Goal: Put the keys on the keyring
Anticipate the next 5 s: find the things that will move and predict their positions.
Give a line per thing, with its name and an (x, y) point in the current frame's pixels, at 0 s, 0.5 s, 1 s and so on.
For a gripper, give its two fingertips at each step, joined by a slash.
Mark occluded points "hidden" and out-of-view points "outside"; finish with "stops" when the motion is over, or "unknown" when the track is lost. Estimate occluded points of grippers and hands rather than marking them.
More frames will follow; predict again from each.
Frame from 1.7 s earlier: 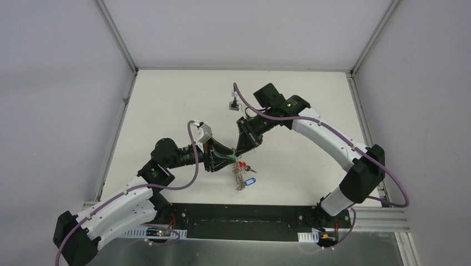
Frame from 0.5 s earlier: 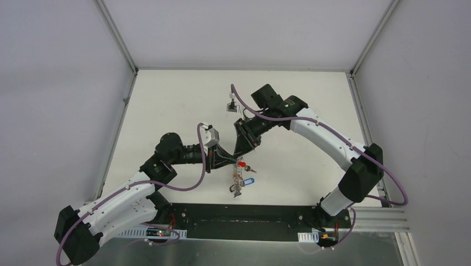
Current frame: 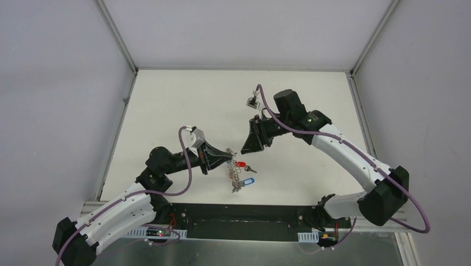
robot's left gripper: (231, 155)/(231, 155) (230, 152)/(230, 152) (230, 152)/(230, 152) (230, 151)/(230, 151) (224, 146)/(228, 156) (224, 150)/(227, 161) (234, 152)/(234, 159) (239, 156)/(240, 160) stops
robot's right gripper: (241, 152)/(244, 148) (233, 151)/(234, 149) (230, 150)/(231, 148) (231, 152)/(231, 152) (234, 156)/(234, 156) (237, 160)/(237, 160) (237, 160)/(237, 160) (240, 162)/(240, 162) (240, 162)/(240, 162) (239, 162)/(239, 162) (238, 155)/(243, 152)

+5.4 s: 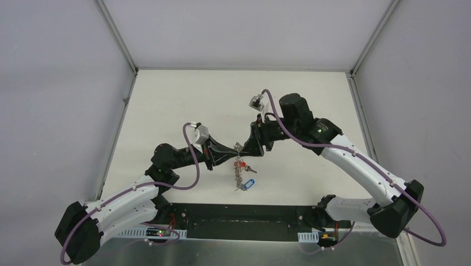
large metal keyring with tagged keys: (238, 168) (239, 171) (240, 170) (240, 171) (240, 172) (247, 176) (252, 178) (251, 174) (250, 170) stops
robot's left gripper: (237, 151)/(237, 151) (238, 154)/(238, 154) (239, 155)/(239, 155) (239, 155)/(239, 155) (238, 152)/(239, 158) (235, 146)/(237, 159) (240, 152)/(241, 162) (248, 154)/(249, 164) (243, 148)/(246, 158) (243, 152)/(248, 163) (249, 154)/(257, 164)
robot's right gripper: (240, 153)/(244, 147) (242, 156)/(242, 146) (240, 156)/(240, 147) (239, 154)/(239, 152) (240, 156)/(240, 156) (245, 155)/(245, 155) (251, 161)/(251, 161) (251, 157)/(251, 157) (249, 150)/(249, 150) (251, 151)/(251, 151) (251, 147)/(251, 147)

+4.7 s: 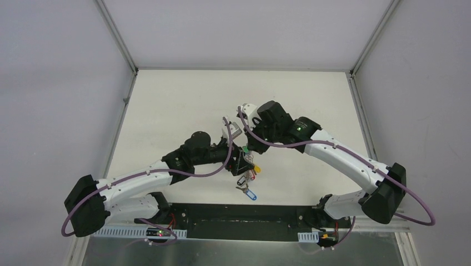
large metal keyring with tagged keys: (248, 167) (252, 166) (256, 162) (256, 161) (255, 161) (255, 167) (255, 169) (255, 167) (254, 164) (252, 161) (250, 160)
robot's left gripper: (245, 153)/(253, 166) (247, 154)/(253, 161) (241, 160)/(244, 163) (241, 163)/(242, 165) (242, 163)/(243, 165) (240, 151)/(246, 162) (243, 154)/(248, 164) (250, 158)/(252, 167) (244, 153)/(248, 167) (235, 150)/(241, 165) (241, 158)/(242, 161)
robot's right gripper: (248, 148)/(248, 148) (253, 148)/(253, 148) (251, 150)/(251, 150) (253, 153)/(253, 153) (253, 152)/(253, 152) (255, 158)/(255, 158) (255, 163)/(255, 163) (256, 166)/(256, 166) (251, 160)/(251, 160) (247, 158)/(247, 158) (247, 157)/(247, 157)

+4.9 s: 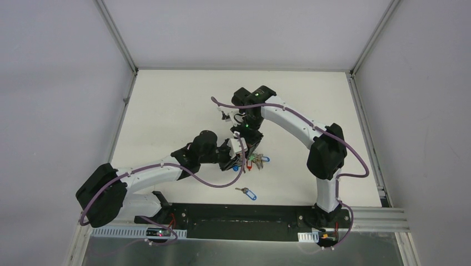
large metal keyring with tagged keys: (251, 160) (247, 162) (246, 163) (244, 165) (242, 166) (243, 166) (244, 167) (245, 167) (245, 165) (243, 161) (241, 161)
robot's left gripper: (240, 157)/(242, 161) (240, 161)/(240, 162) (237, 159)/(240, 165) (238, 147)/(244, 159) (237, 150)/(240, 158) (244, 154)/(244, 157) (246, 157)/(246, 159) (248, 160)/(248, 160) (245, 152)/(245, 152) (240, 148)/(240, 148) (238, 147)/(238, 147)
robot's right gripper: (247, 157)/(247, 157) (245, 157)/(245, 157) (243, 155)/(243, 155) (246, 157)/(246, 157) (246, 159)/(246, 159) (246, 159)/(246, 159) (247, 160)/(247, 160) (247, 159)/(248, 158) (248, 145)/(254, 139) (248, 145)/(252, 135) (242, 148)/(243, 140)

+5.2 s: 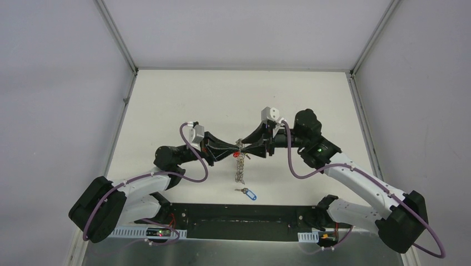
large metal keyring with tagged keys: (240, 161) (239, 163) (241, 164) (247, 171) (246, 173) (244, 173) (242, 168) (242, 166) (243, 164) (243, 163) (250, 156)
robot's left gripper: (238, 147)/(238, 147) (237, 145)/(238, 149) (234, 143)/(236, 153) (245, 158)/(245, 163) (246, 159)/(247, 161) (246, 159)/(246, 159) (241, 156)/(241, 156) (240, 149)/(240, 149) (240, 149)/(240, 149) (240, 149)/(240, 149) (223, 136)/(234, 157)
robot's right gripper: (241, 149)/(241, 143) (240, 149)/(240, 149) (242, 150)/(242, 150) (247, 160)/(247, 160) (247, 160)/(247, 160) (247, 160)/(247, 160) (248, 157)/(250, 149) (244, 152)/(244, 147) (241, 151)/(242, 146) (241, 149)/(241, 149) (251, 141)/(251, 141)

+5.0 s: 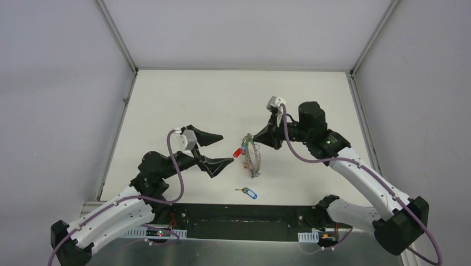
large metal keyring with tagged keys: (251, 155) (264, 148) (269, 148) (273, 147) (274, 149) (263, 159) (253, 169) (246, 176) (243, 179) stops
key with blue tag: (247, 193) (247, 193) (247, 193) (247, 193) (245, 189) (238, 175) (230, 161) (229, 156) (237, 161) (241, 158) (241, 160)
robot's left gripper: (222, 136)/(233, 156) (217, 161)/(233, 163) (239, 184)/(250, 186) (241, 190)/(247, 191) (246, 191)/(247, 191) (234, 166)/(234, 166) (222, 146)/(222, 146) (234, 152)/(234, 152) (242, 160)/(242, 160) stops
robot's right gripper: (253, 138)/(253, 138) (270, 132)/(270, 132) (276, 133)/(276, 133) (283, 134)/(283, 134) (282, 134)/(282, 134) (276, 136)/(276, 136) (259, 148)/(259, 148) (247, 161)/(247, 161) (242, 164)/(242, 164) stops

